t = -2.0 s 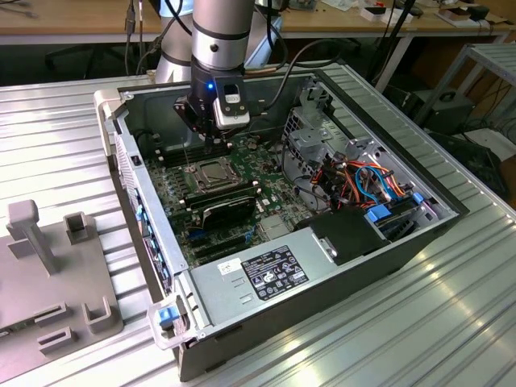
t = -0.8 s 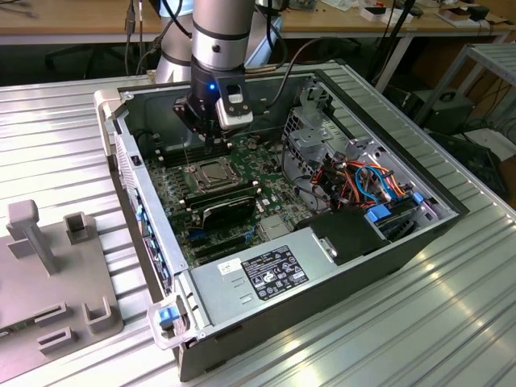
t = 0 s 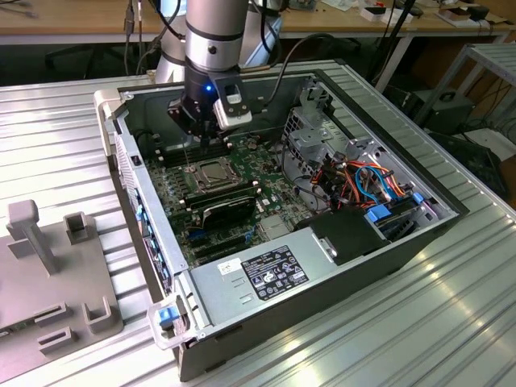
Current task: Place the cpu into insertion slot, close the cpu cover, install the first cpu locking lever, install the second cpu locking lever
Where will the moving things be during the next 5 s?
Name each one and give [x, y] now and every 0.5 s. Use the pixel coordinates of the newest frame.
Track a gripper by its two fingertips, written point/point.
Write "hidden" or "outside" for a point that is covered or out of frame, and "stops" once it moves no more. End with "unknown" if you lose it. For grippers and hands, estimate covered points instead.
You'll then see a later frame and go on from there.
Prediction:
gripper: [204, 150]/[204, 150] [199, 152]/[199, 152] [195, 154]/[194, 154] [189, 156]/[188, 156] [188, 156]/[188, 156] [182, 158]/[181, 158] [181, 158]/[180, 158] [178, 154]/[178, 154] [179, 152]/[178, 152] [181, 151]/[180, 151] [187, 150]/[187, 150]

